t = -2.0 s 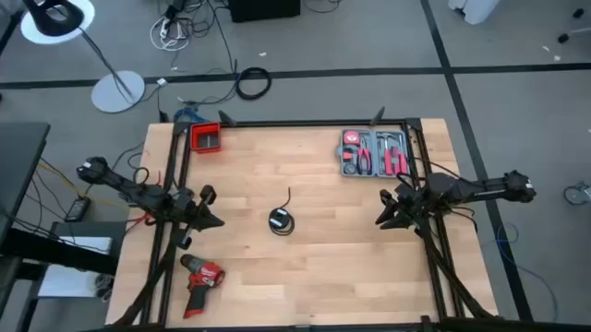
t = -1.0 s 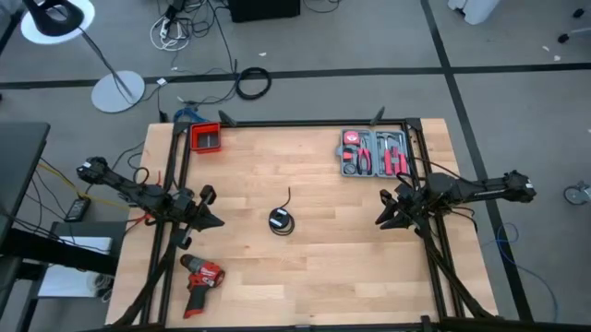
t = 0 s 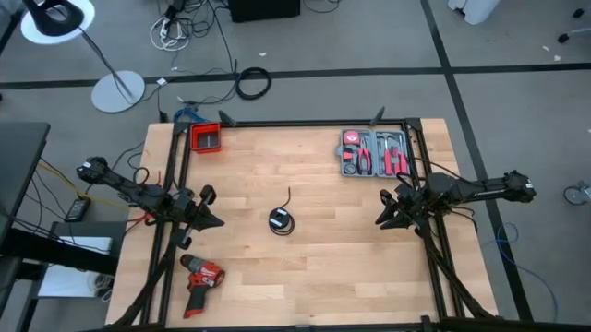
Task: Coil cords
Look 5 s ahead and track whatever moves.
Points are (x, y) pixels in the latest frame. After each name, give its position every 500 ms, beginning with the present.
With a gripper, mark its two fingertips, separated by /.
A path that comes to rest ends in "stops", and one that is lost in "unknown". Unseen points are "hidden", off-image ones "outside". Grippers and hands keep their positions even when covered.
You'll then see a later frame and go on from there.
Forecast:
robot's left gripper: (223, 226)/(223, 226) (222, 224)/(222, 225) (222, 224)/(222, 224) (222, 224)/(222, 224) (222, 224)/(222, 224) (224, 221)/(224, 221) (224, 219)/(224, 219) (226, 203)/(226, 203) (223, 193)/(223, 193) (246, 207)/(246, 207) (260, 213)/(260, 213)
robot's right gripper: (380, 227)/(375, 223) (380, 227)/(375, 223) (380, 227)/(375, 223) (380, 227)/(375, 223) (380, 227)/(375, 223) (380, 227)/(375, 223) (378, 225)/(374, 220) (365, 211)/(363, 206) (337, 202)/(336, 196) (317, 212)/(317, 206) (305, 217)/(305, 211)

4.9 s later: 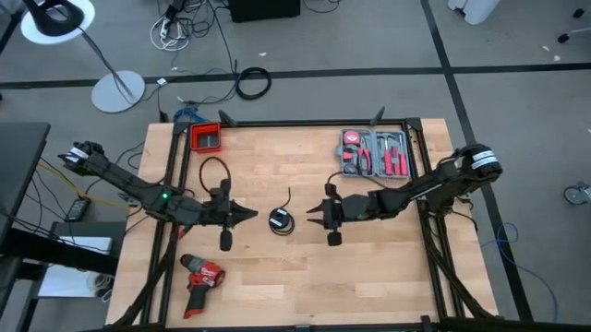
robot's left gripper: (258, 214)/(258, 214) (263, 212)/(263, 212) (261, 199)/(261, 199) (260, 196)/(260, 196) (262, 201)/(262, 201) (262, 201)/(262, 201) (262, 201)/(262, 201) (263, 206)/(263, 206) (270, 222)/(270, 222) (270, 226)/(270, 226) (275, 229)/(275, 229)
robot's right gripper: (307, 219)/(307, 213) (293, 221)/(292, 214) (292, 228)/(290, 221) (289, 234)/(285, 222) (286, 229)/(283, 219) (284, 226)/(282, 217) (283, 220)/(282, 215) (284, 218)/(284, 218) (288, 218)/(288, 218) (293, 222)/(293, 222) (294, 223)/(294, 223)

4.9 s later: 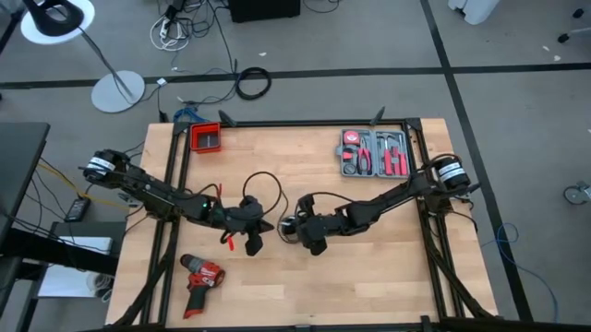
black power adapter with cord: (289, 225) (291, 226) (292, 222) (296, 210) (302, 200) (308, 203) (313, 206) (311, 204) (310, 200) (311, 199) (309, 195)
robot's left gripper: (274, 229)/(274, 229) (275, 229)/(275, 229) (279, 231)/(279, 232) (281, 227)/(281, 228) (290, 219)/(290, 220) (296, 217)/(296, 219) (301, 210)/(301, 211) (302, 202)/(303, 209) (301, 205)/(305, 217) (301, 204)/(304, 212) (301, 208)/(301, 208)
robot's right gripper: (293, 223)/(293, 223) (296, 221)/(296, 221) (299, 215)/(299, 215) (310, 196)/(310, 196) (324, 187)/(324, 187) (336, 188)/(336, 188) (334, 190)/(334, 190) (331, 188)/(331, 188) (331, 181)/(331, 181) stops

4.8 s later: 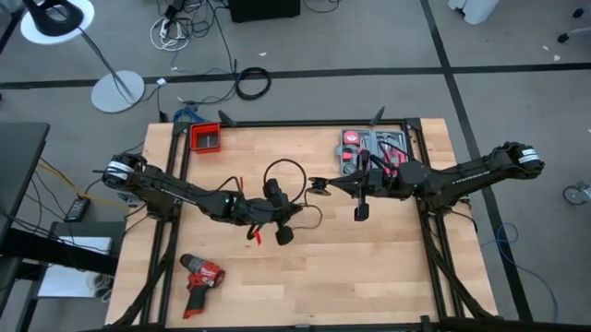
black power adapter with cord: (311, 198) (306, 190) (300, 183) (305, 174) (315, 175) (316, 187) (314, 186) (318, 164) (317, 169) (316, 173) (309, 184)
robot's left gripper: (302, 208)/(303, 209) (296, 198)/(296, 198) (279, 172)/(279, 172) (282, 158)/(282, 158) (292, 185)/(292, 185) (281, 173)/(281, 173) (274, 158)/(274, 158) (285, 184)/(285, 184) (299, 214)/(299, 214) (297, 207)/(297, 207) (279, 174)/(279, 174)
robot's right gripper: (330, 181)/(330, 181) (330, 179)/(330, 178) (329, 181)/(329, 181) (334, 173)/(334, 173) (340, 155)/(340, 155) (346, 188)/(346, 188) (349, 188)/(349, 188) (350, 144)/(350, 144) (360, 132)/(360, 132) (351, 145)/(351, 145) (344, 189)/(344, 189)

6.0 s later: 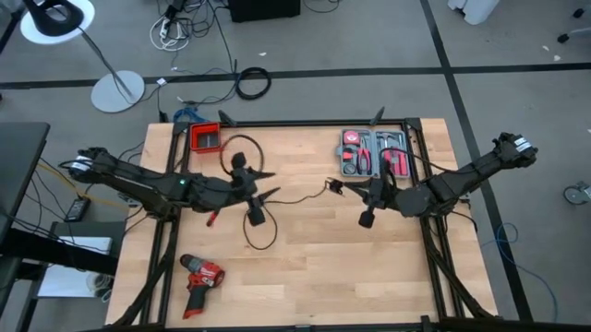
black power adapter with cord: (292, 207) (292, 203) (293, 200) (295, 199) (295, 199) (301, 195) (305, 185) (309, 188) (302, 200) (300, 195) (301, 184)
robot's left gripper: (276, 174)/(280, 187) (286, 191)/(290, 204) (284, 192)/(288, 206) (287, 195)/(291, 207) (289, 198)/(290, 199) (273, 174)/(273, 174) (278, 183)/(278, 183) (285, 206)/(285, 206) (266, 178)/(266, 178) (257, 169)/(257, 169) (257, 154)/(257, 154)
robot's right gripper: (346, 184)/(346, 184) (345, 173)/(345, 173) (345, 172)/(345, 172) (345, 172)/(345, 172) (345, 173)/(345, 173) (344, 188)/(344, 188) (343, 167)/(343, 167) (342, 152)/(342, 152) (341, 193)/(341, 193) (345, 197)/(345, 197) (350, 192)/(350, 192)

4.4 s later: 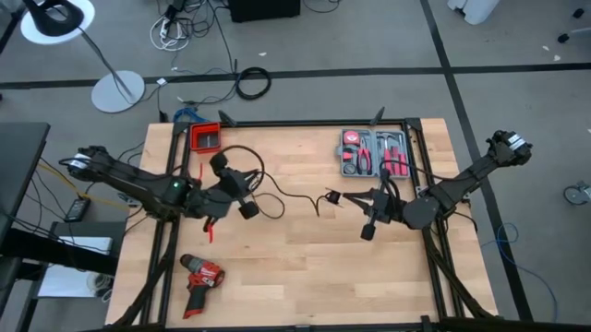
black power adapter with cord: (300, 197) (301, 186) (315, 181) (328, 184) (328, 187) (318, 191) (311, 196) (311, 195) (310, 195) (319, 191) (326, 177)
robot's left gripper: (259, 171)/(259, 171) (256, 155)/(256, 155) (281, 175)/(281, 175) (302, 208)/(302, 208) (302, 218)/(302, 218) (281, 182)/(281, 182) (268, 169)/(268, 169) (265, 166)/(265, 166) (260, 163)/(260, 163) (283, 181)/(283, 181) (300, 206)/(300, 206)
robot's right gripper: (345, 194)/(345, 194) (349, 198)/(349, 198) (362, 154)/(362, 154) (361, 139)/(361, 139) (363, 127)/(363, 127) (357, 162)/(357, 162) (360, 186)/(360, 186) (361, 188)/(361, 188) (362, 198)/(362, 198) (359, 179)/(359, 179) (353, 147)/(353, 147)

